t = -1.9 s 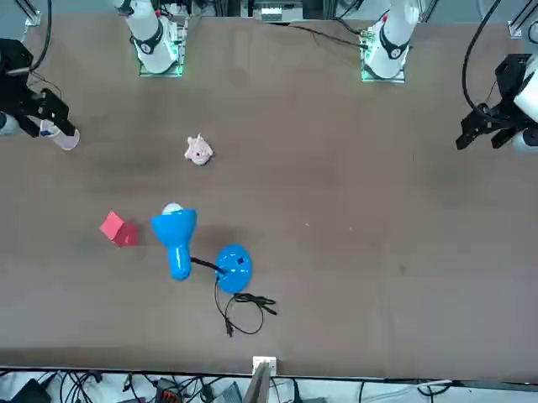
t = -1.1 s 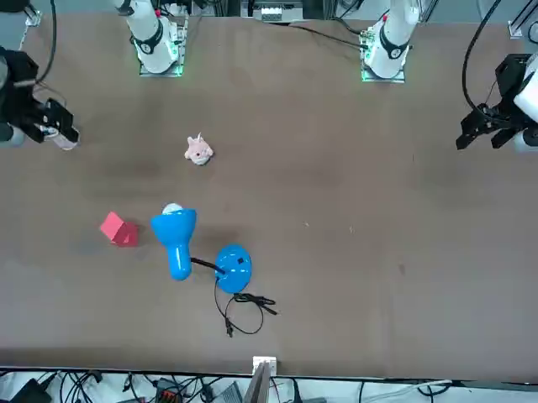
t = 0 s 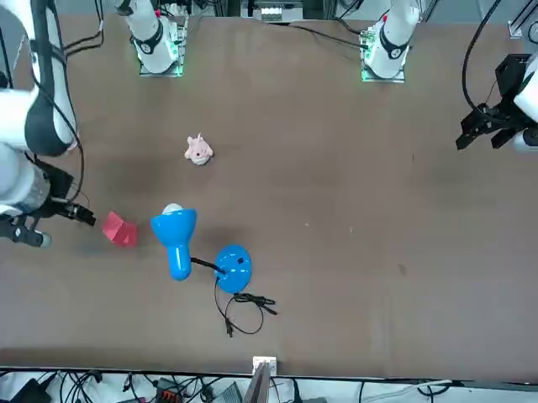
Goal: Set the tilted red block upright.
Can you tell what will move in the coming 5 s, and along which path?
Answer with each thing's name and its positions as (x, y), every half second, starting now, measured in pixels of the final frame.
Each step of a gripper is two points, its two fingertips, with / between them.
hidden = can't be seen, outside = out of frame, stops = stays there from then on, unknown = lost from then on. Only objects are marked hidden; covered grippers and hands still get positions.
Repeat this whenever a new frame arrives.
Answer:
left gripper: (94, 223)/(81, 219) (104, 229)/(98, 231) (116, 228)/(109, 231) (116, 229)/(110, 233) (118, 233)/(111, 236) (119, 233)/(113, 236) (121, 234)/(115, 238) (122, 235)/(116, 238) stops

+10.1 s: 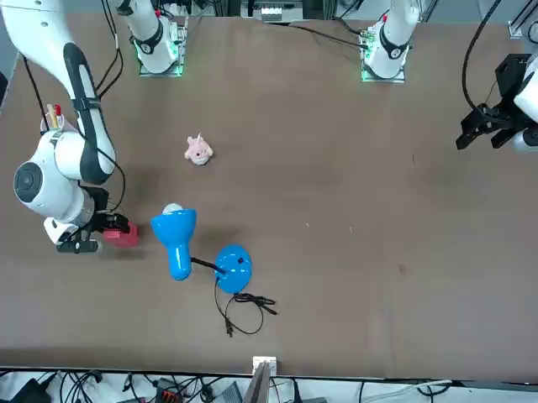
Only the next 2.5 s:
left gripper: (130, 228)/(125, 233) (127, 230)/(122, 235) (117, 227)/(91, 231) (94, 215)/(62, 219) (84, 178)/(50, 185) (86, 133)/(47, 139)

